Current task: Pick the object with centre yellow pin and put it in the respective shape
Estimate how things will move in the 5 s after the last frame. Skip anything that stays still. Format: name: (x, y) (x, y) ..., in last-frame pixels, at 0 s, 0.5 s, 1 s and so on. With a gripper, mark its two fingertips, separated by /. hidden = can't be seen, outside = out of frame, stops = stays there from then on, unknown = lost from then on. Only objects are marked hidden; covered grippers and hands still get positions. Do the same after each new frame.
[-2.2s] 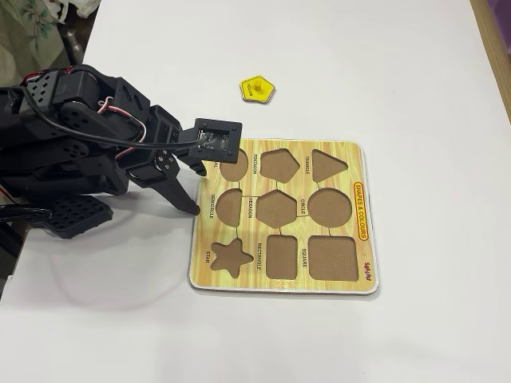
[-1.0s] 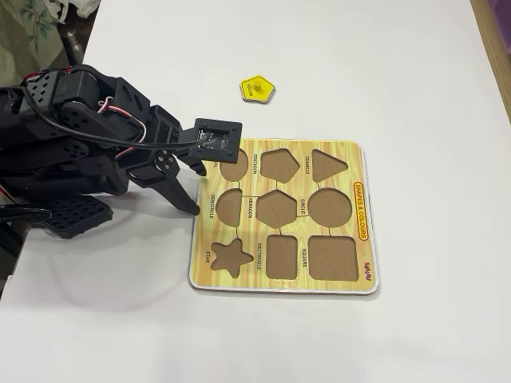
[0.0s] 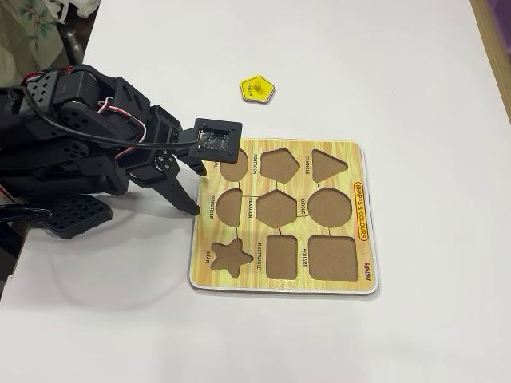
gripper: (206, 180)/(199, 214) (206, 180)/(199, 214) (206, 180)/(199, 214) (206, 180)/(199, 214) (199, 169)/(191, 203) (217, 121)/(218, 156) (224, 66)/(238, 93) (241, 43)/(259, 67) (253, 56)/(270, 79) (259, 66)/(276, 87) (259, 73)/(276, 94)

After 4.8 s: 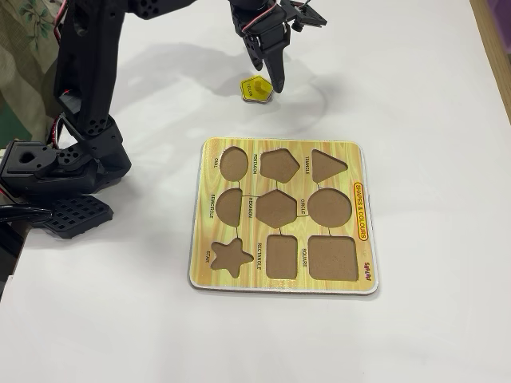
yellow pentagon puzzle piece: (257, 89) (257, 89) (257, 89) (257, 89) (257, 89) (257, 89) (256, 88) (255, 87) (258, 104) (262, 125) (257, 148)
gripper: (259, 74)/(276, 94) (259, 73)/(276, 94) (254, 85)/(271, 104) (254, 85)/(263, 95) (243, 93)/(252, 104) (246, 91)/(255, 101) (250, 89)/(257, 98) (250, 88)/(253, 91) (267, 86)/(269, 89) (273, 119)/(274, 123) (248, 146)/(248, 150)

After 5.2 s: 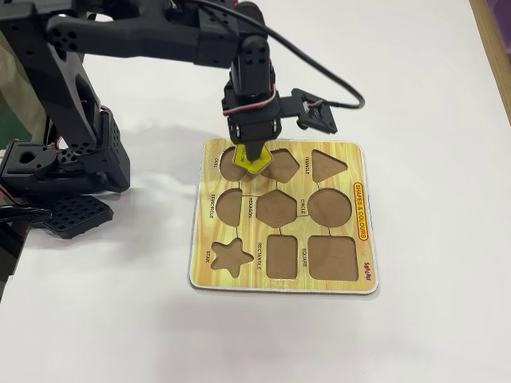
yellow pentagon puzzle piece: (252, 157) (262, 163) (265, 168) (263, 168) (271, 163) (277, 162) (279, 166) (279, 166) (281, 165) stops
gripper: (251, 153)/(252, 157) (263, 160)/(264, 164) (262, 165)/(263, 169) (260, 166)/(262, 170) (266, 157)/(267, 161) (273, 156)/(274, 159) (275, 163)/(276, 167) (275, 162)/(276, 166) (274, 160)/(276, 164) (280, 159)/(282, 162) (281, 159)/(282, 162)

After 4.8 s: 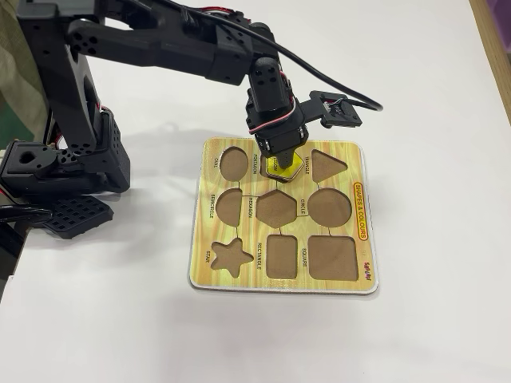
gripper: (281, 159)/(282, 162) (281, 159)/(282, 162) (281, 159)/(282, 162) (278, 161)/(279, 165) (277, 161)/(279, 165) (267, 163)/(270, 170) (283, 142)/(297, 172) (297, 117)/(312, 148) (268, 128)/(280, 160) (249, 139)/(254, 175) (232, 152)/(225, 190)

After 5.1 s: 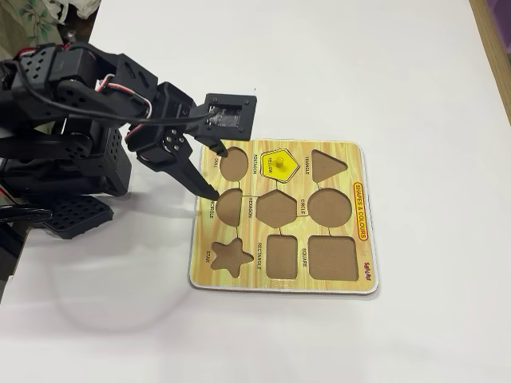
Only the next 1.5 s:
gripper: (231, 154)/(224, 193) (225, 178)/(216, 214) (206, 185)/(196, 220) (205, 185)/(195, 220)

